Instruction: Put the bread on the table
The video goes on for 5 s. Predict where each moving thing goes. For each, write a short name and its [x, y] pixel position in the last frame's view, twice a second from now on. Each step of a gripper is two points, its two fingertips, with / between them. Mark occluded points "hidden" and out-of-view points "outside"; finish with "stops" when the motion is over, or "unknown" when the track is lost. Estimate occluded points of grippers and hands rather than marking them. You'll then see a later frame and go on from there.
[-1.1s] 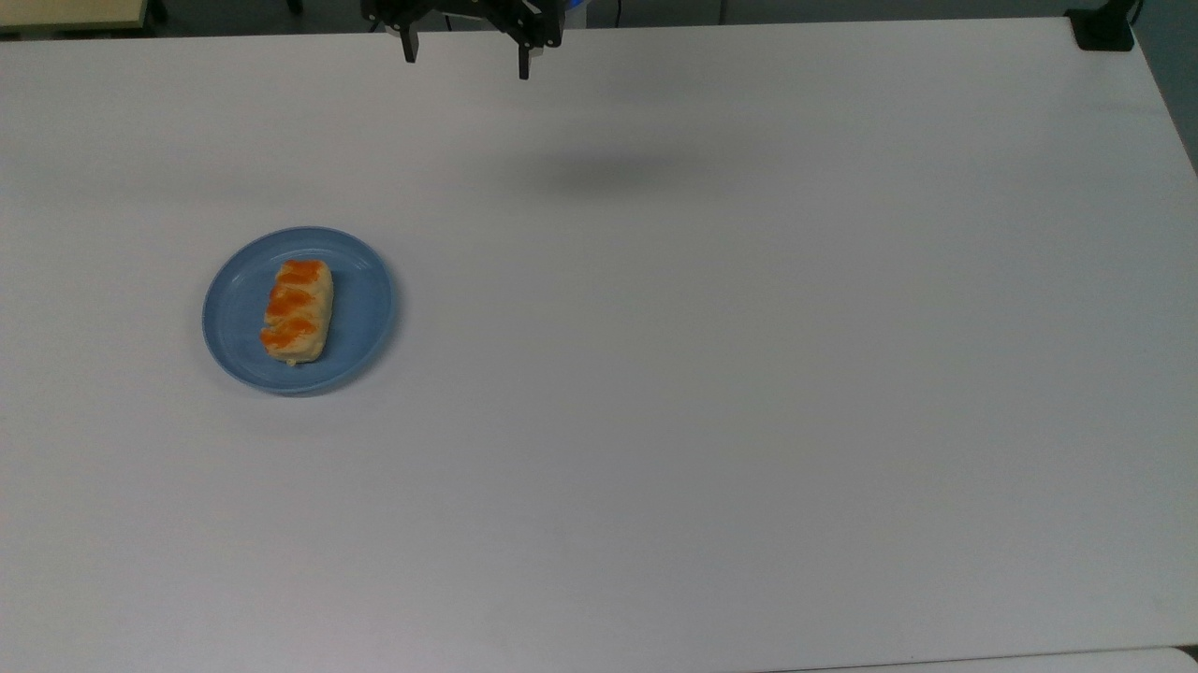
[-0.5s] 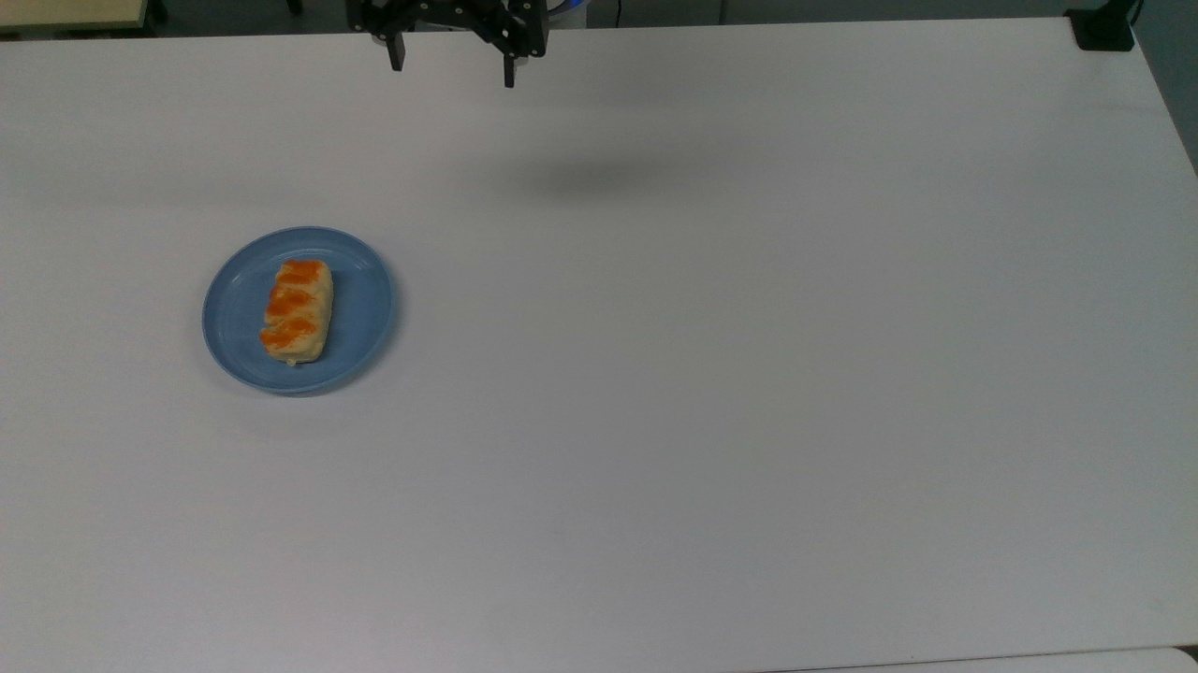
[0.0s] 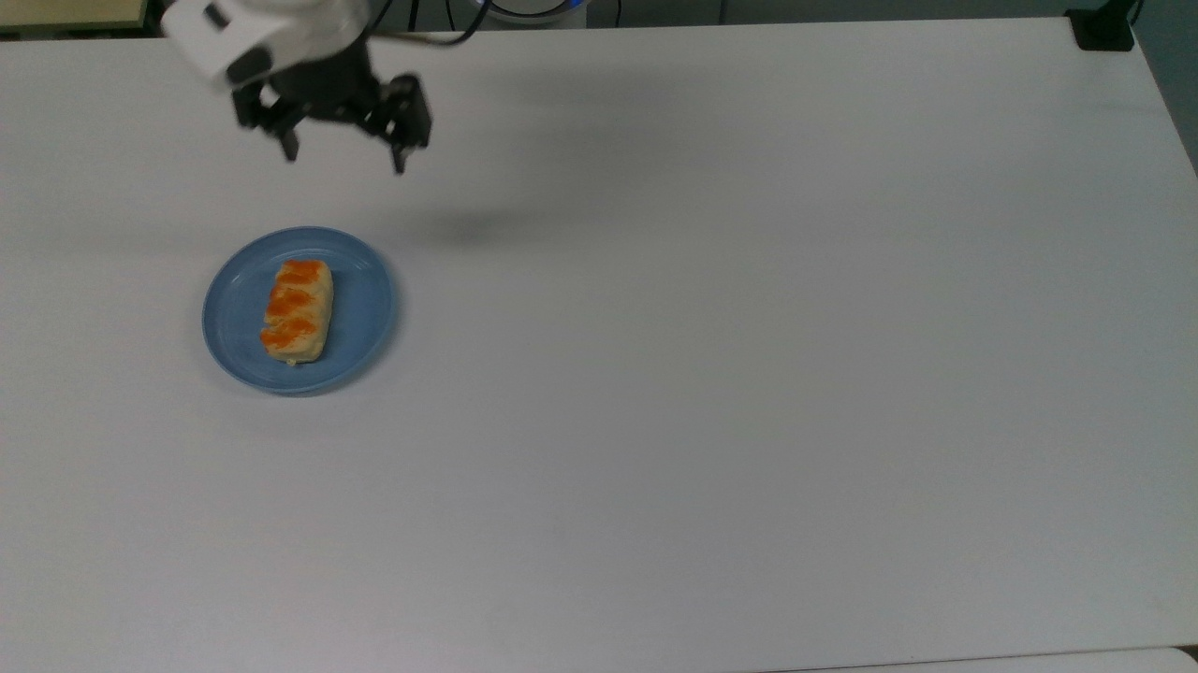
golden bread roll: [298, 312] [298, 312] [298, 312] [298, 313] [309, 313] [342, 310] [445, 322] [534, 329] [628, 316] [751, 287] [812, 271]
gripper: [302, 153]/[399, 164] [241, 259]/[328, 268] [264, 307]/[339, 313] [269, 310]/[328, 314] [281, 313]/[317, 316] [317, 306]/[354, 307] [430, 320]/[468, 321] [511, 324]/[549, 324] [599, 319]/[640, 320] [746, 281]/[785, 280] [803, 270]/[843, 269]

